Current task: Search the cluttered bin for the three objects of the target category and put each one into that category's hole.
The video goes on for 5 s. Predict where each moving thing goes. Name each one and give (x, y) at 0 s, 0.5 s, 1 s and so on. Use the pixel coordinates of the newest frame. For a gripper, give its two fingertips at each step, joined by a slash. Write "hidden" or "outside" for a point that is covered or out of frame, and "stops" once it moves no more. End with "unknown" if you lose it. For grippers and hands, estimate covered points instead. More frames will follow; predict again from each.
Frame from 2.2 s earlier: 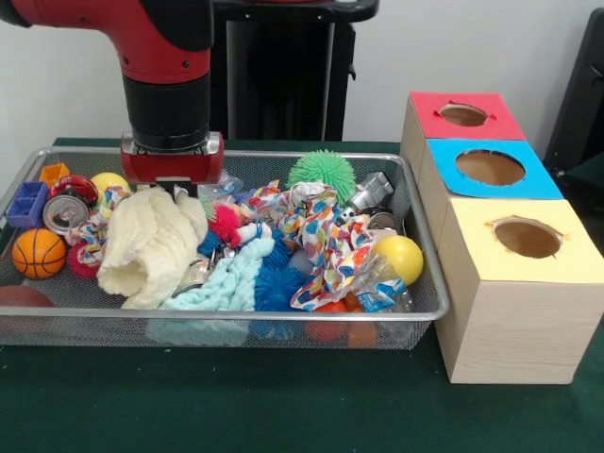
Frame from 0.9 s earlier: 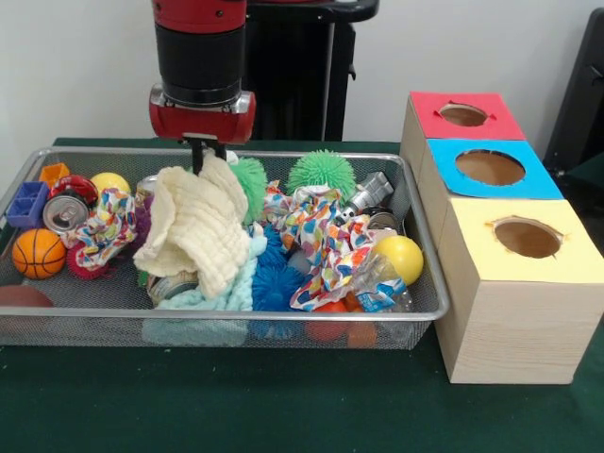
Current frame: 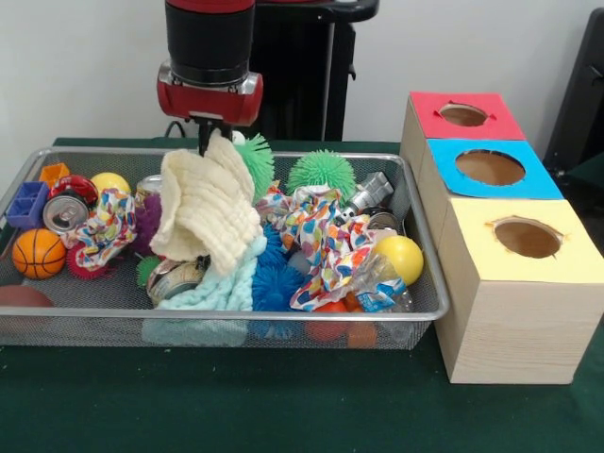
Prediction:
cream knitted cloth: (207, 206) (204, 225) (192, 228) (162, 240) (124, 240) (114, 258) (112, 275) (114, 281) (119, 283) stops
crushed red soda can: (70, 205) (70, 205) (70, 205) (70, 205) (65, 209) hidden hidden hidden hidden (46, 226) (47, 227)
large green spiky ball: (240, 170) (248, 196) (245, 200) (243, 200) stops
crumpled polka-dot paper: (104, 227) (104, 227) (102, 227) (92, 238) (79, 246) (71, 261) (67, 283) (66, 298) (60, 296) (55, 280) (55, 277)
small orange basketball: (39, 253) (39, 253) (39, 253) (39, 253) (37, 256) (33, 261) (27, 271) (22, 277) (22, 277) (26, 273) (26, 273)
purple knobby ball: (149, 224) (149, 224) hidden hidden (134, 215) (132, 220) (128, 226) (129, 225) (134, 222) (137, 222) (139, 222)
small green spiky ball: (151, 272) (151, 272) hidden hidden (143, 284) hidden hidden hidden hidden (101, 224) (102, 223)
gripper: (213, 171)/(211, 171) (228, 168)/(191, 163) (218, 179)/(182, 174) (150, 224)/(118, 217) (114, 241)/(84, 234) (111, 251)/(80, 245) (100, 288)/(68, 284) (98, 308)/(65, 308) (95, 297)/(60, 297) (79, 256)/(39, 255) (50, 217)/(6, 214)

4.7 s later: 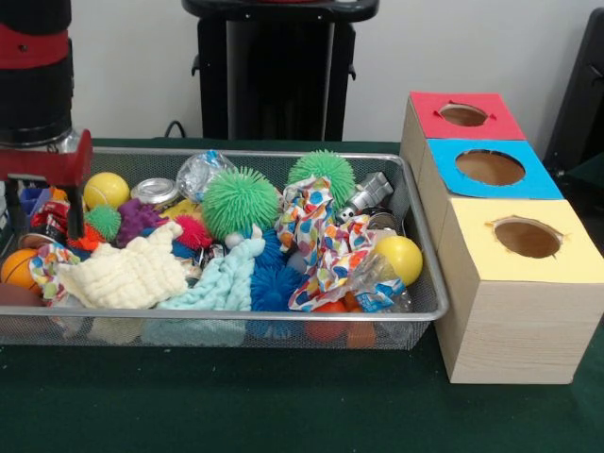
crushed red soda can: (46, 226) (48, 227) (49, 227) (49, 226) (49, 227) (55, 232) (53, 233) (52, 235) (60, 238) (70, 238) (70, 233)
purple knobby ball: (139, 222) (139, 222) (139, 222) (139, 222) (139, 222) (143, 222) (143, 222) (143, 222) (159, 224) (170, 227) (173, 222)
small green spiky ball: (102, 223) (102, 223) (102, 223) (102, 223) (102, 223) (109, 223) (108, 223) (108, 224) (119, 231) (127, 238) (123, 238)
small orange spiky ball: (85, 238) (85, 237) (85, 237) (85, 237) (85, 237) (91, 237) (90, 237) (89, 238) (97, 241) stops
gripper: (68, 243)/(26, 241) (50, 211)/(6, 208) (75, 198)/(35, 196) (90, 182)/(54, 181) (90, 203)/(56, 201) (117, 238)/(86, 237) (112, 242)/(80, 240) (112, 244)/(80, 243) (130, 250)/(98, 250) (141, 255)/(108, 255) (144, 253)/(110, 254)

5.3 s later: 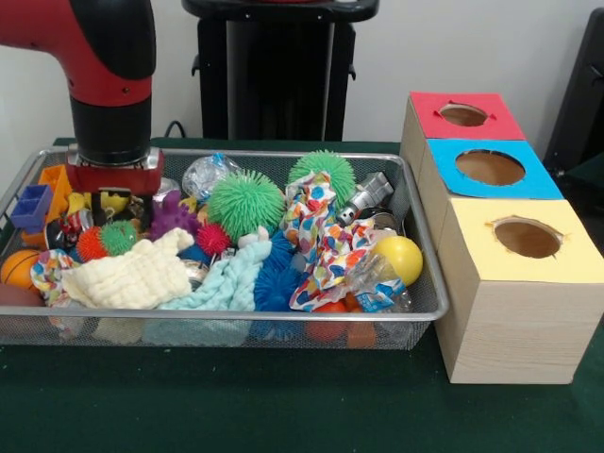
purple and orange toy blocks: (42, 205) (42, 205) (42, 205) (42, 205) (42, 205) (42, 205) (42, 206) (42, 206) (42, 208) (39, 216) (35, 221)
purple knobby ball: (174, 217) (163, 216) (159, 215) stops
gripper: (139, 234)/(105, 234) (130, 197)/(97, 195) (125, 164)/(96, 161) (119, 186)/(91, 183) (119, 188)/(90, 185) (115, 179)/(87, 175) (96, 164)/(68, 159) (70, 173)/(42, 167) (75, 195)/(46, 189) (85, 215)/(55, 209) (83, 214)/(54, 207)

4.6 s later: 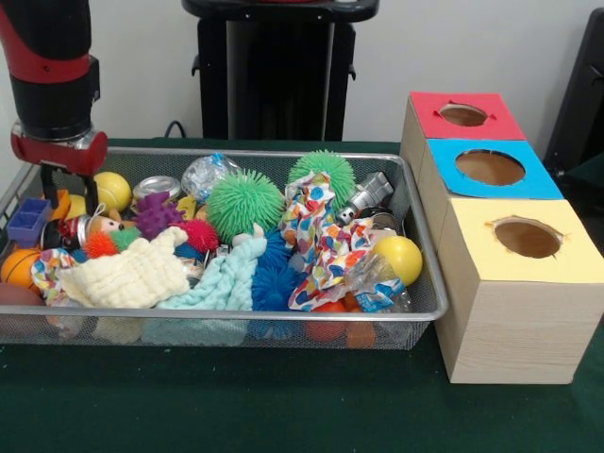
crushed red soda can: (65, 234) (65, 232) (65, 231) (65, 230) (67, 232) (73, 235) (76, 232) (73, 218) (57, 220) (54, 223) (52, 223)
gripper: (85, 217)/(55, 211) (83, 211)/(54, 205) (87, 185)/(56, 178) (82, 182)/(51, 174) (91, 217)/(61, 209) (100, 232)/(71, 224) (101, 232)/(72, 223) (121, 221)/(92, 211) (160, 221)/(132, 210) (164, 233)/(137, 222) (124, 234)/(100, 222)

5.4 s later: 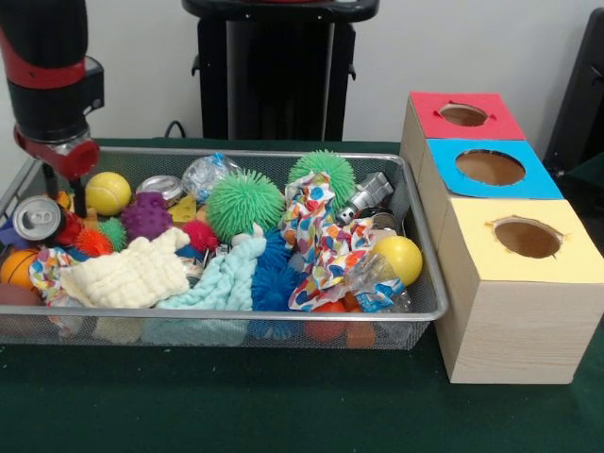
crushed red soda can: (46, 222) (47, 226) (49, 226) (51, 227) (52, 227) (50, 227) (47, 227) (53, 232) (63, 238) (61, 236) (57, 230)
gripper: (76, 214)/(55, 201) (62, 205)/(41, 192) (74, 211)/(53, 199) (87, 216)/(64, 204) (89, 216)/(66, 204) (92, 212)/(68, 200) (82, 201)/(56, 189) (82, 239)/(56, 227) (82, 245)/(56, 232) (83, 231)/(57, 218) (105, 201)/(77, 187)

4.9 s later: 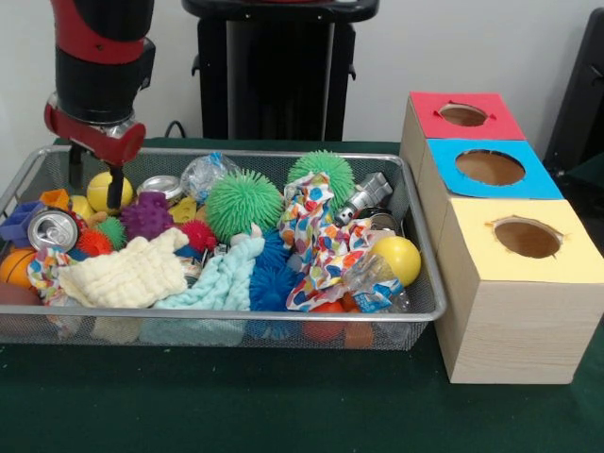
crushed red soda can: (57, 230) (56, 229) (52, 225) (53, 229) (55, 232) (57, 235) (57, 235) (63, 239) (65, 241) (61, 239) (58, 236)
yellow tennis ball: (110, 193) (110, 193) (110, 193) (111, 193) (114, 193) (118, 193) (121, 192) (127, 187) (107, 192) (69, 201) (66, 198)
purple and orange toy blocks: (32, 219) (32, 219) (34, 219) (37, 218) (41, 219) (45, 219) (47, 219) (55, 222) (58, 225) (55, 226) (60, 222)
purple knobby ball: (148, 216) (148, 216) (148, 216) (148, 216) (148, 216) (148, 216) (149, 216) (153, 216) (154, 216) (154, 216) (165, 213)
small green spiky ball: (109, 233) (110, 233) (111, 232) (112, 233) (112, 234) (113, 236) (113, 236) (120, 243) (122, 246) (120, 246) (127, 247)
small orange spiky ball: (94, 245) (94, 245) (95, 243) (96, 244) (96, 246) (98, 250) (98, 250) (102, 254) (103, 255) (99, 251) (102, 249)
gripper: (105, 200)/(77, 186) (87, 207)/(62, 192) (70, 224)/(47, 209) (77, 226)/(53, 211) (84, 232)/(61, 217) (86, 236)/(63, 220) (89, 237)/(67, 221) (107, 252)/(90, 234) (102, 251)/(94, 241) (96, 248)/(96, 247) (118, 217)/(118, 217)

